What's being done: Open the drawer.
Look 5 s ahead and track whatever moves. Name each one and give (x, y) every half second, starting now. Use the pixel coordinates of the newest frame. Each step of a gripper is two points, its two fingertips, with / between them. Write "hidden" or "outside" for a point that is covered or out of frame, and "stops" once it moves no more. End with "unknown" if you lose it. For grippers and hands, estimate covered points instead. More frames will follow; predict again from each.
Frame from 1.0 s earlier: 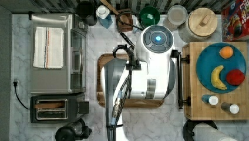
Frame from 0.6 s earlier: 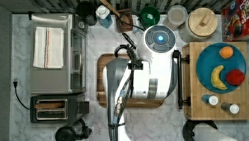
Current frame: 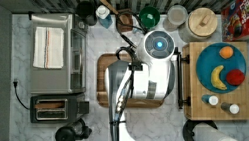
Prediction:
gripper: (151, 66)/(135, 54) (163, 73)/(145, 66) (171, 73)/(152, 71) (184, 68)/(165, 66) (190, 70)/(171, 68) (189, 71)/(171, 68) (185, 74)/(168, 72) (184, 78)/(168, 76) (184, 77)/(167, 75) (183, 77)/(167, 74) (182, 77)/(167, 73)

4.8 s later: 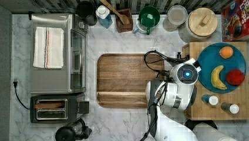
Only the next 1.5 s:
wooden drawer with black handle: (212, 81) (203, 81) (186, 81) (175, 81)
gripper: (183, 77)/(167, 74) (176, 77)/(161, 72) (155, 76)/(140, 73) (144, 76)/(129, 73)

